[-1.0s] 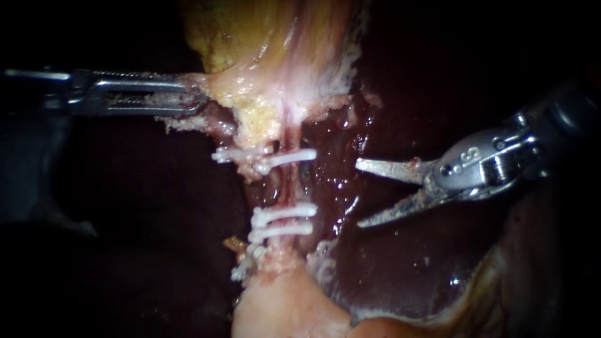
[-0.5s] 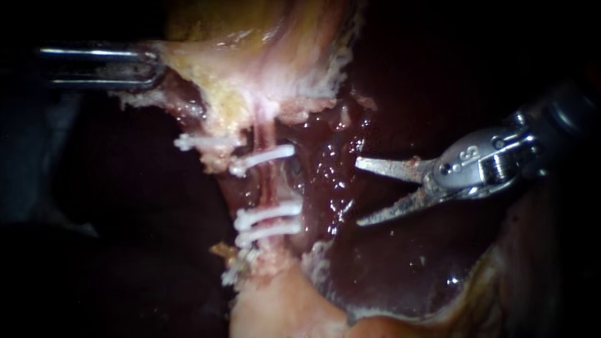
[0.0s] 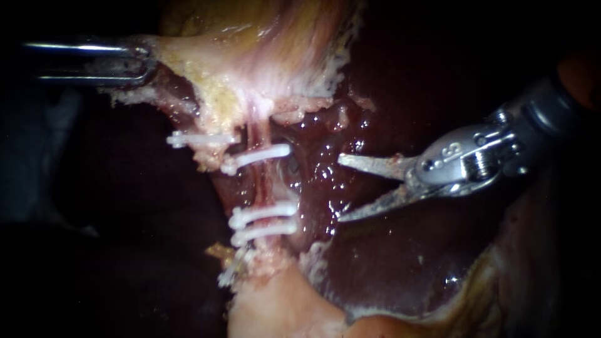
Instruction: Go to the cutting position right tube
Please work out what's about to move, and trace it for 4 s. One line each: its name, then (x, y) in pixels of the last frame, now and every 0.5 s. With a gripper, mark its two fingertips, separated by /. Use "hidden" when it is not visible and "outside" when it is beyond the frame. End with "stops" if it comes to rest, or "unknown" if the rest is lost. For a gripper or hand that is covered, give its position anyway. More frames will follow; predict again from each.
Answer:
reddish tube with white clips: (263, 182) (261, 183) (255, 185) (252, 187) (252, 189) (249, 191) (242, 188) (242, 190) (247, 193)
right gripper: (339, 159)/(338, 220) (280, 152)/(272, 210) (247, 156)/(235, 206) (240, 169)/(224, 210) (240, 172)/(225, 215) (206, 179)/(206, 227) (181, 174)/(181, 223) (177, 180)/(178, 230) (177, 192)/(182, 245)

